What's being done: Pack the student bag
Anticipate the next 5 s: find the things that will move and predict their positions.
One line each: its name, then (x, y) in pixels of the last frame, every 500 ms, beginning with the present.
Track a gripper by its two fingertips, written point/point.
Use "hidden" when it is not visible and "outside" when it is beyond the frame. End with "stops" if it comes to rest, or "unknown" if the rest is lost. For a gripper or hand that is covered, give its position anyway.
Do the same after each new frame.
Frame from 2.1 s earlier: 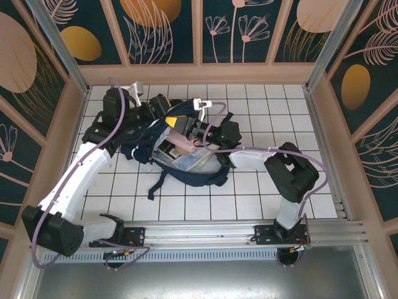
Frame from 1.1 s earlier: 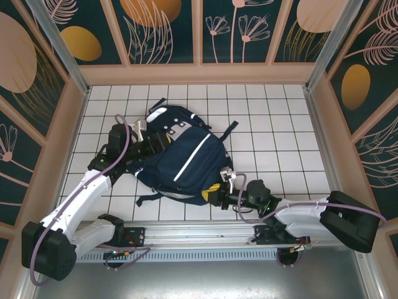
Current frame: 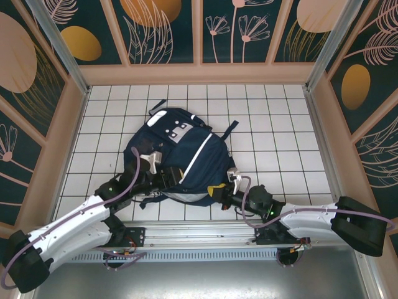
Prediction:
navy blue backpack: (180, 157) (180, 157) (181, 157) (182, 156) (183, 154) (183, 150) (183, 149) stops
left gripper: (183, 173)/(183, 176) (208, 181)/(208, 184) (206, 179)/(205, 182) (198, 170)/(196, 173) (192, 158)/(191, 161) (191, 147)/(190, 150) (194, 142)/(194, 145) (193, 139)/(193, 142) (191, 136)/(191, 139) (188, 134)/(188, 137) (183, 150)/(183, 153)
right gripper: (208, 189)/(210, 186) (208, 188)/(211, 185) (212, 185)/(215, 182) (211, 182)/(214, 179) (209, 174)/(212, 170) (209, 162)/(213, 158) (210, 163)/(221, 157) (205, 168)/(215, 161) (197, 172)/(206, 165) (189, 177)/(197, 170) (198, 172)/(202, 166)

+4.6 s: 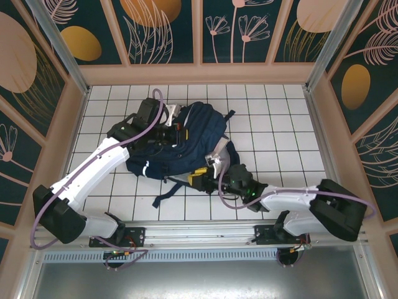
left gripper: (188, 133)/(188, 136) (181, 154)/(182, 157) (175, 175)/(175, 178) (173, 187)/(174, 190) (176, 187)/(177, 190) (177, 187)/(178, 190) (173, 189)/(174, 192) (176, 192)/(176, 195) (184, 193)/(184, 196) (206, 186)/(206, 189) (193, 182)/(193, 185)
right gripper: (188, 178)/(195, 171) (200, 171)/(204, 165) (212, 163)/(214, 159) (210, 164)/(212, 160) (209, 163)/(211, 159) (208, 160)/(209, 157) (202, 159)/(204, 156) (197, 160)/(199, 157) (196, 161)/(197, 158) (209, 163)/(210, 160) (199, 174)/(200, 171)

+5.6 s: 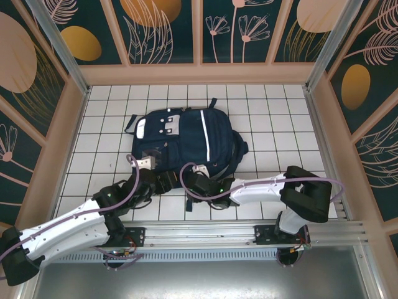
navy blue backpack: (185, 146) (185, 146) (185, 147) (185, 147) (184, 147) (184, 147) (184, 142) (185, 134) stops
left gripper: (177, 177)/(178, 180) (175, 176)/(176, 179) (169, 179)/(170, 182) (164, 180)/(165, 183) (161, 179)/(162, 181) (157, 179)/(158, 182) (156, 171)/(157, 173) (158, 154)/(159, 156) (162, 154)/(163, 157) (163, 158)/(165, 160) (163, 154)/(165, 157)
right gripper: (187, 188)/(188, 184) (185, 187)/(185, 184) (185, 188)/(186, 185) (186, 189)/(187, 186) (189, 189)/(190, 186) (196, 188)/(197, 185) (193, 184)/(193, 181) (178, 177)/(178, 174) (173, 174)/(173, 171) stops

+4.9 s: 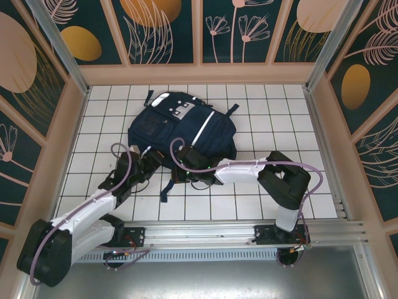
navy blue backpack: (183, 133) (183, 133) (183, 133) (183, 133) (182, 135) (183, 135) (190, 130) (211, 130) stops
left gripper: (162, 154)/(164, 157) (166, 154)/(168, 157) (167, 157)/(168, 159) (165, 157)/(166, 159) (163, 156)/(165, 158) (164, 154)/(165, 156) (172, 143)/(173, 145) (177, 125)/(178, 127) (181, 139)/(182, 142) (185, 154)/(186, 157) (185, 155)/(186, 158)
right gripper: (172, 174)/(172, 171) (172, 174)/(172, 171) (172, 174)/(172, 171) (177, 175)/(178, 172) (190, 176)/(191, 173) (204, 176)/(205, 173) (206, 173)/(207, 170) (192, 173)/(193, 170) (191, 173)/(191, 170) (189, 173)/(190, 169) (195, 174)/(196, 171)

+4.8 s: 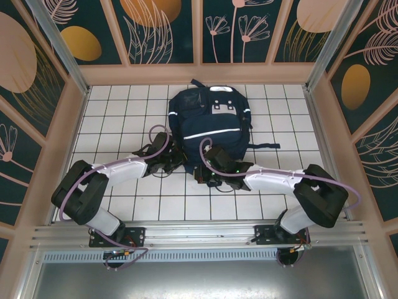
left gripper: (185, 156)/(186, 158) (185, 154)/(186, 157) (184, 153)/(185, 156) (185, 150)/(186, 153) (186, 148)/(187, 151) (184, 149)/(185, 152) (181, 152)/(182, 155) (177, 156)/(179, 159) (177, 150)/(179, 153) (179, 156)/(180, 159) (179, 157)/(180, 160)
right gripper: (193, 174)/(194, 171) (199, 175)/(200, 172) (205, 176)/(205, 173) (206, 177)/(207, 173) (208, 177)/(208, 174) (208, 177)/(209, 173) (207, 176)/(208, 173) (207, 175)/(207, 172) (204, 175)/(204, 172) (197, 174)/(198, 171) (193, 173)/(194, 170)

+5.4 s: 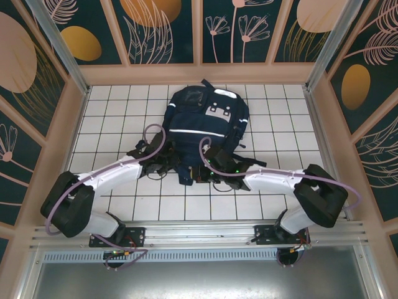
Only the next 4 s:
left gripper: (179, 159)/(180, 161) (173, 157)/(174, 159) (167, 155)/(169, 158) (168, 154)/(169, 156) (173, 149)/(175, 152) (180, 156)/(182, 159) (177, 158)/(178, 161) (171, 156)/(172, 159) (169, 152)/(170, 154)

